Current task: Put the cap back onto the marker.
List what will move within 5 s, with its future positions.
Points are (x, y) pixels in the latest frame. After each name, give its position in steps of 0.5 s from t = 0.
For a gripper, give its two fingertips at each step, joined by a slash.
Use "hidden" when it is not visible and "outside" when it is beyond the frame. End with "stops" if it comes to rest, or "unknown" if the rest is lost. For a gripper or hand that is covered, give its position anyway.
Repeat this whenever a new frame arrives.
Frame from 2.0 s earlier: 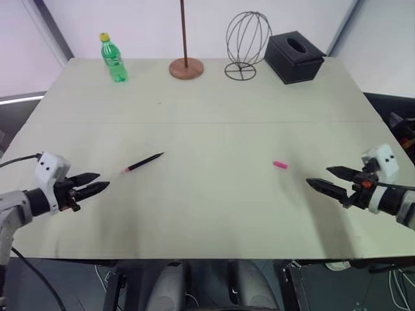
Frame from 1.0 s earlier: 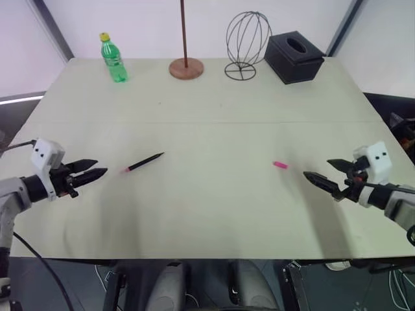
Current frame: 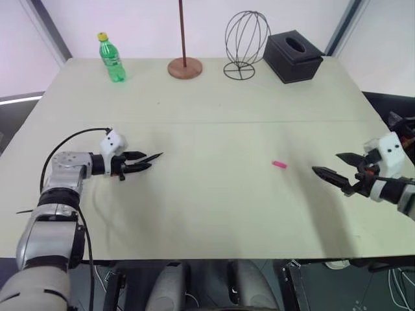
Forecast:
black marker with pink end: (143, 163) (143, 163) (145, 164) (146, 164) (159, 150) (171, 137) (171, 134) (167, 132) (165, 131) (174, 133) (192, 137)
pink marker cap: (280, 165) (280, 165) (280, 165) (280, 165) (280, 165) (280, 165) (280, 165) (280, 165) (280, 164) (275, 161) (262, 157)
left gripper: (147, 155)/(152, 165) (149, 156)/(154, 165) (151, 160)/(153, 163) (152, 160)/(154, 163) (166, 148)/(166, 151) (179, 136)/(179, 140) (179, 133)/(179, 137) (175, 132)/(174, 136) (174, 131)/(173, 135) (182, 132)/(182, 136) (200, 136)/(199, 140)
right gripper: (335, 154)/(311, 167) (339, 155)/(314, 167) (327, 163)/(306, 177) (317, 172)/(300, 189) (305, 166)/(290, 184) (293, 159)/(281, 178) (286, 156)/(277, 173) (283, 158)/(276, 172) (281, 162)/(278, 167) (276, 159)/(273, 165) (264, 155)/(261, 160)

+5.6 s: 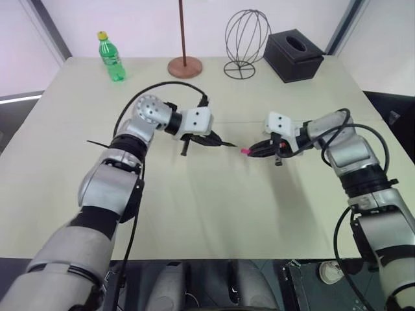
black marker with pink end: (214, 142) (216, 142) (214, 143) (215, 142) (215, 143) (213, 145) (211, 144) (210, 143) (211, 138) (215, 133) (217, 132)
pink marker cap: (248, 152) (246, 149) (245, 149) (244, 148) (240, 149) (236, 150) (234, 149) (232, 147) (233, 141) (237, 136) (239, 136)
left gripper: (222, 141)/(220, 145) (223, 142)/(222, 146) (221, 142)/(220, 146) (222, 141)/(221, 145) (222, 143)/(221, 147) (221, 145)/(220, 149) (219, 144)/(218, 148) (218, 143)/(217, 147) (219, 138)/(218, 142) (223, 133)/(222, 137) (225, 132)/(224, 136)
right gripper: (249, 149)/(247, 155) (247, 147)/(245, 153) (246, 146)/(244, 153) (245, 145)/(243, 152) (241, 146)/(239, 152) (237, 147)/(235, 153) (234, 146)/(232, 152) (233, 144)/(231, 150) (233, 138)/(231, 144) (238, 132)/(236, 139) (239, 133)/(237, 139)

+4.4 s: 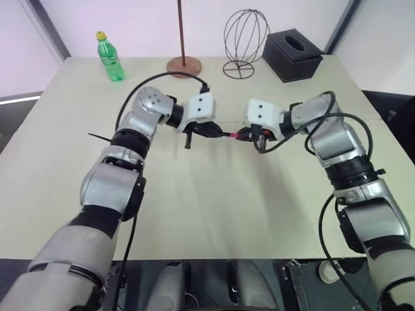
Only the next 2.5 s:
black marker with pink end: (215, 133) (216, 132) (222, 135) (222, 136) (184, 123) (147, 118)
pink marker cap: (237, 135) (238, 136) (244, 139) (242, 140) (201, 120) (162, 110)
left gripper: (222, 133)/(222, 137) (225, 132)/(223, 136) (231, 134)/(229, 139) (230, 135)/(228, 140) (190, 121)/(189, 125) (152, 114)/(152, 119)
right gripper: (237, 132)/(235, 139) (239, 133)/(237, 139) (238, 133)/(236, 143) (238, 133)/(236, 145) (251, 127)/(246, 138) (263, 128)/(258, 137)

